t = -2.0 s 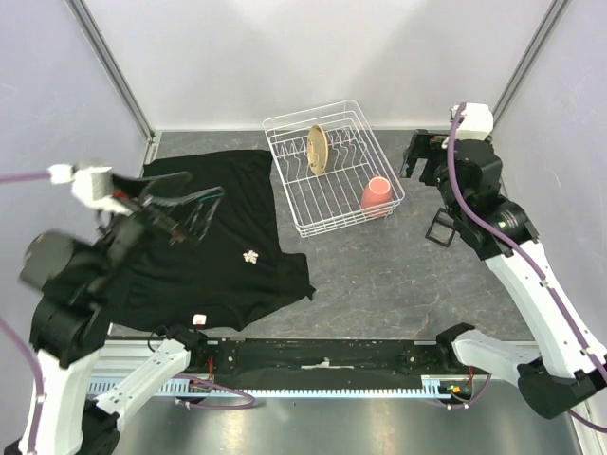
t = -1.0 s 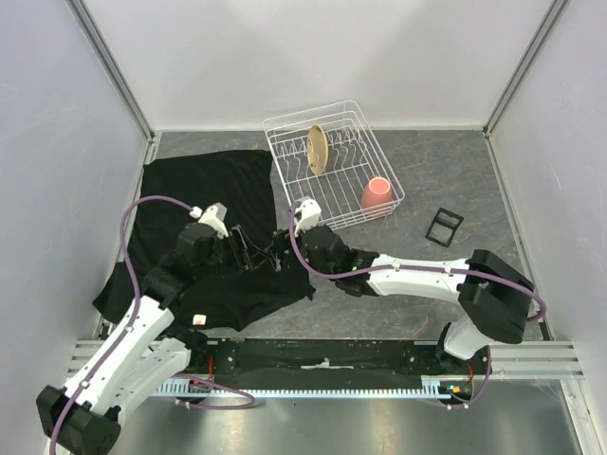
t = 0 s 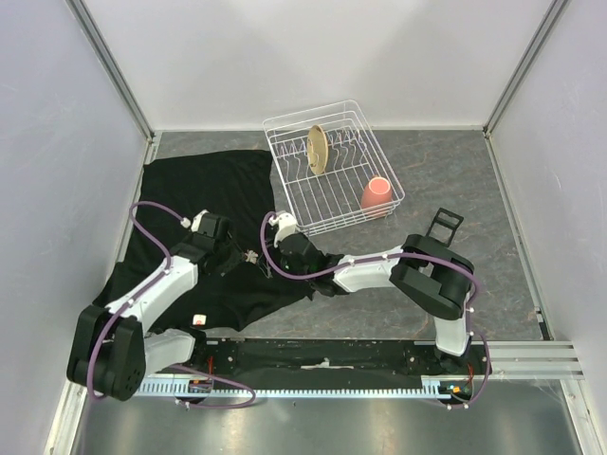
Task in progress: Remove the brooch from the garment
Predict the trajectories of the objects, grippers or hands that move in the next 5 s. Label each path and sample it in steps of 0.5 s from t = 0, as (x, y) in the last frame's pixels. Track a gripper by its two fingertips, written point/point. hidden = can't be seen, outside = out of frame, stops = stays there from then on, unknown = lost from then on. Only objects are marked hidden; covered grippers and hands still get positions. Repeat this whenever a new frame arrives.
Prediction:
robot's left gripper: (236, 263)/(244, 256) (243, 259)/(251, 252) (247, 256)/(250, 254) (248, 252)/(248, 252) (246, 253)/(246, 253) (244, 254)/(244, 254) (244, 252)/(246, 250) (234, 256)/(240, 251) (238, 257)/(243, 254) stops
robot's right gripper: (259, 261)/(265, 258) (260, 261)/(265, 259) (261, 259)/(266, 256) (256, 258)/(264, 253) (255, 261)/(261, 257) (251, 260)/(256, 257) (254, 256)/(254, 256) (257, 253)/(257, 253) (256, 254)/(257, 254) (255, 254)/(263, 249) (253, 243)/(259, 240)

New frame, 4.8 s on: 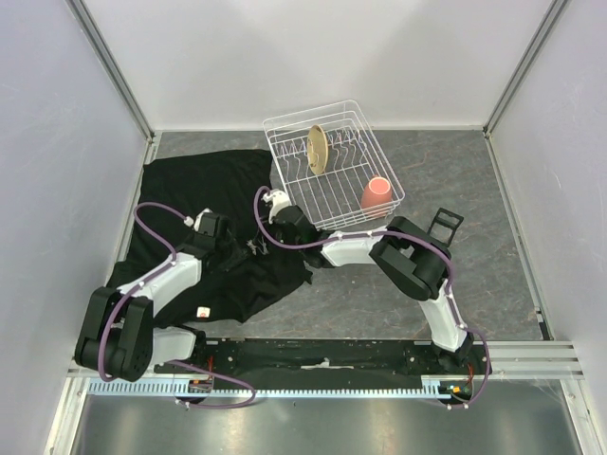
robot's left gripper: (242, 257)/(246, 254) (242, 257)/(245, 254) (237, 242)/(237, 241) (242, 252)/(242, 252) (243, 250)/(246, 247) (249, 251)/(249, 251) stops

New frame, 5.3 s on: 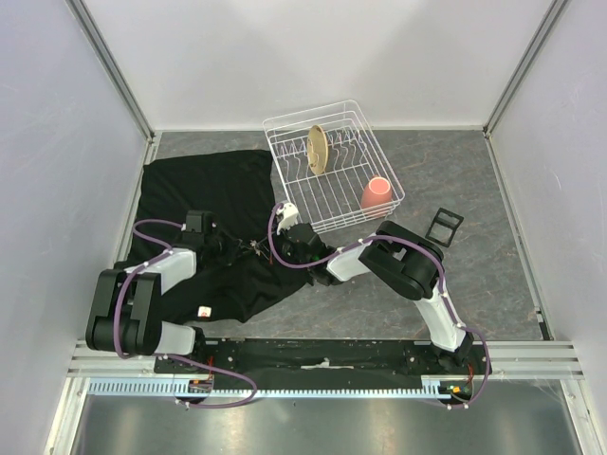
silver flower brooch: (255, 246) (255, 245) (255, 244) (255, 245) (254, 251) hidden hidden hidden hidden (298, 243) (325, 277)
robot's left gripper: (251, 248)/(251, 248) (251, 247)/(251, 246) (251, 246)/(251, 245) (250, 246)/(250, 246) (247, 247)/(248, 246) (240, 266)/(243, 262) (240, 280)/(242, 277) (239, 282)/(242, 277) (244, 265)/(249, 259) (268, 251)/(276, 252) (306, 281)/(308, 289)
robot's right gripper: (258, 245)/(258, 245) (257, 245)/(257, 245) (257, 244)/(257, 244) (257, 247)/(257, 247) (258, 252)/(258, 252) (261, 248)/(261, 248) (265, 253)/(265, 253) (271, 253)/(271, 253) (279, 238)/(279, 238) (309, 246)/(309, 246) (330, 275)/(330, 275)

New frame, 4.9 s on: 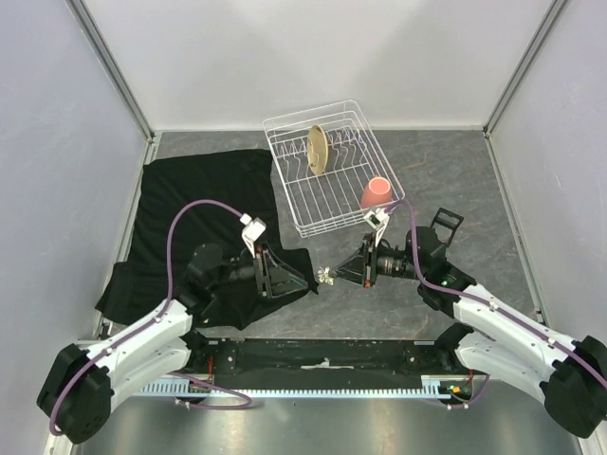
silver flower brooch: (325, 276) (323, 283) (322, 283) (322, 284) (322, 284) (320, 280) (320, 278) (320, 279) (319, 281) (320, 284) (319, 286)
robot's left gripper: (304, 276)/(307, 283) (310, 280)/(311, 287) (315, 282)/(315, 286) (317, 286)/(317, 288) (319, 285)/(319, 285) (315, 281)/(315, 281) (315, 279)/(315, 279) (315, 280)/(315, 280) (316, 284)/(316, 284) stops
robot's right gripper: (330, 273)/(330, 273) (328, 281)/(328, 281) (327, 280)/(327, 280) (326, 281)/(326, 281) (327, 282)/(327, 282) (331, 295)/(336, 284) (317, 311)/(318, 299) (315, 307)/(317, 295) (311, 304)/(314, 292) (320, 289)/(327, 269) (324, 291)/(336, 279)

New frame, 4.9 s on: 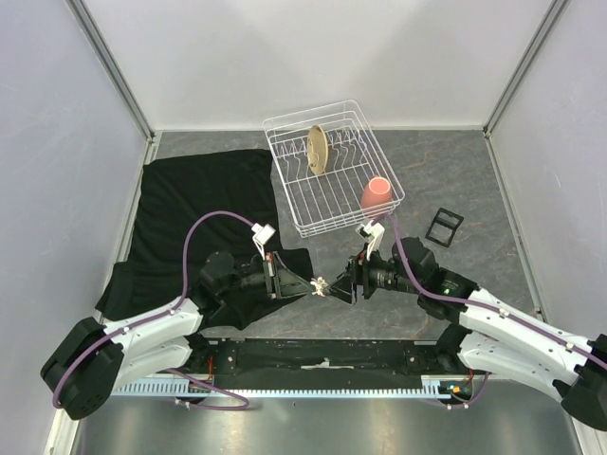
silver flower brooch: (320, 286) (318, 287) (319, 284) (319, 284) (318, 283) (318, 283) (316, 284) (316, 285) (319, 284) (318, 283) (321, 263)
robot's left gripper: (315, 287)/(315, 287) (315, 288)/(315, 288) (316, 285)/(316, 285) (316, 286)/(316, 286) (315, 284)/(315, 284) (315, 284)/(315, 284) (314, 286)/(314, 286) (314, 287)/(314, 287) (315, 284)/(315, 284) (315, 284)/(315, 284) (317, 265)/(317, 265)
robot's right gripper: (324, 291)/(336, 279) (320, 285)/(328, 277) (320, 287)/(326, 281) (320, 287)/(324, 282) (321, 284)/(323, 282) (321, 283)/(323, 282) (319, 284)/(321, 283) (319, 285)/(321, 284) (325, 282)/(332, 278) (332, 289)/(347, 277) (344, 258)/(361, 256)

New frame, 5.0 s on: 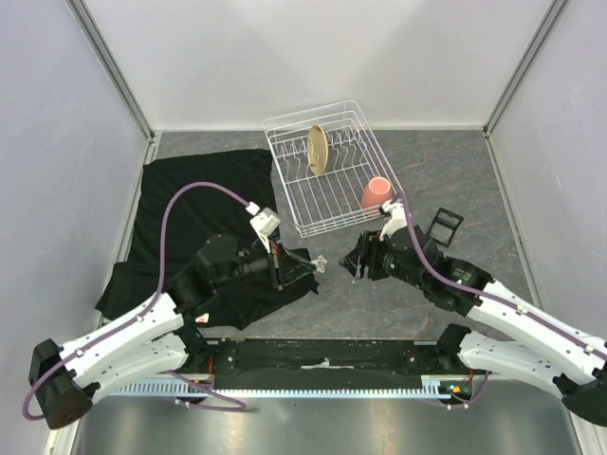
silver flower brooch: (320, 264) (344, 257) (360, 251) (365, 250) (368, 252) (369, 252) (369, 253) (374, 251) (407, 245) (437, 238) (440, 237)
robot's left gripper: (316, 266)/(316, 266) (345, 258)/(345, 258) (357, 251)/(357, 251) (361, 252)/(361, 252) (366, 253)/(366, 253) (368, 255)/(368, 255) (367, 256)/(367, 256) (364, 254)/(368, 263) (345, 249)/(357, 272) (332, 252)/(343, 270) (333, 253)/(343, 270)
robot's right gripper: (342, 260)/(359, 257) (370, 247)/(383, 252) (365, 248)/(375, 253) (372, 247)/(377, 250) (372, 245)/(376, 248) (372, 248)/(375, 251) (375, 251)/(376, 252) (379, 251)/(379, 251) (410, 248)/(410, 248) (444, 238)/(444, 238) (446, 241)/(446, 241)

